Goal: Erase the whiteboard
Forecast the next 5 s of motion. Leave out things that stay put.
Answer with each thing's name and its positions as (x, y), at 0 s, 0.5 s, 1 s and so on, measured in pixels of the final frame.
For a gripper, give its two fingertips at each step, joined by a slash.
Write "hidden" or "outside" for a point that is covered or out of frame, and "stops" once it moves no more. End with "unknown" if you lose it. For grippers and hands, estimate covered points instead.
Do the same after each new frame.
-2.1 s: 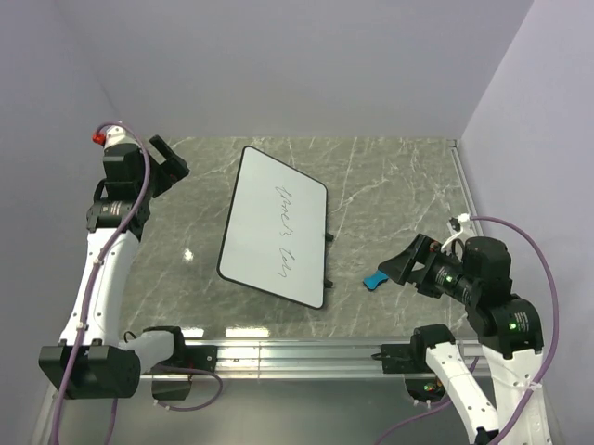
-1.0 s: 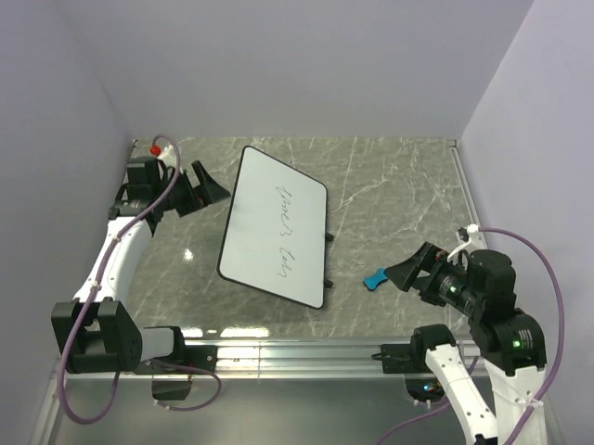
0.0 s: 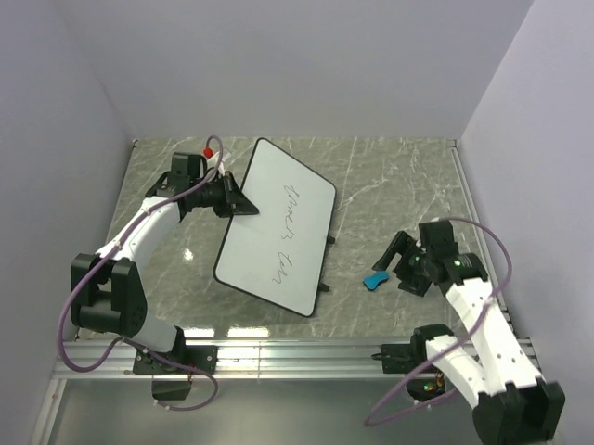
blue and black eraser: (376, 279) (376, 279) (376, 280) (373, 272) (343, 230) (282, 180) (285, 194) (306, 215) (298, 204) (295, 203) (305, 226)
robot's right gripper: (375, 267)/(399, 284) (362, 267)/(385, 281) (366, 269)/(386, 281) (376, 282)/(376, 283) (343, 223)/(346, 225) (265, 176)/(269, 178) (284, 200)/(289, 203) (311, 233)/(317, 234) (282, 192)/(287, 195) (293, 206)/(298, 208) (298, 227)/(304, 229)

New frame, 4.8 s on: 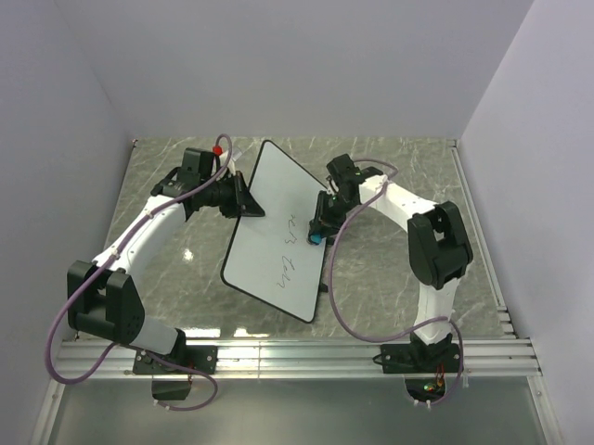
blue and black eraser: (316, 233) (283, 212) (305, 241) (313, 250) (289, 230) (298, 238) (330, 270) (308, 266) (287, 252) (282, 245) (293, 243)
robot's left gripper: (264, 214)/(264, 213) (266, 213)/(267, 213) (267, 213)/(268, 213) (269, 211)/(270, 211) (270, 212)/(271, 212) (269, 213)/(270, 213) (270, 212)/(270, 212) (272, 210)/(273, 210) stops
robot's right gripper: (310, 235)/(316, 237) (270, 209)/(276, 211) (305, 251)/(311, 252) (310, 257)/(317, 257) (283, 233)/(289, 234) (295, 243)/(301, 245) (326, 273)/(332, 274) (296, 265)/(302, 265) (280, 254)/(286, 254) (276, 247)/(282, 248) (290, 247)/(295, 249)

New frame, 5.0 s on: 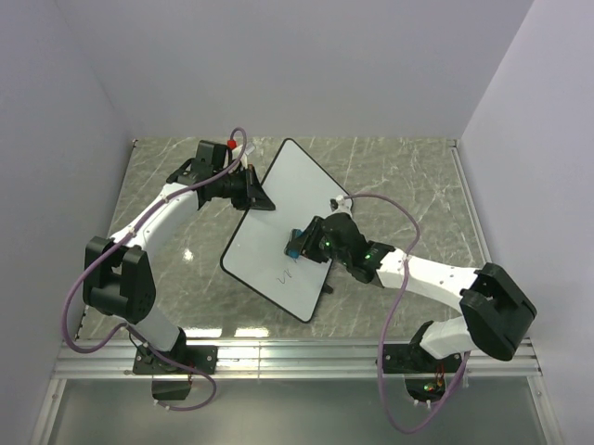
blue and black eraser: (294, 243) (300, 248) (309, 273) (280, 267) (299, 272) (282, 250) (288, 218) (373, 240) (394, 246) stops
robot's left gripper: (274, 207)/(275, 207) (275, 206)/(276, 206) (276, 206)/(277, 206) (279, 205)/(279, 205) (279, 205)/(280, 205) (279, 205)/(280, 205) (279, 205)/(280, 205) (276, 205)/(279, 205) (263, 202)/(279, 201) (247, 168)/(272, 167) (148, 159)/(175, 143)
robot's right gripper: (291, 247)/(296, 249) (296, 252)/(302, 254) (305, 276)/(311, 277) (275, 270)/(282, 269) (295, 275)/(302, 276) (289, 265)/(296, 265) (296, 210)/(303, 212) (362, 226)/(388, 240) (360, 228)/(386, 241) (354, 213)/(380, 226) (387, 154)/(412, 166)

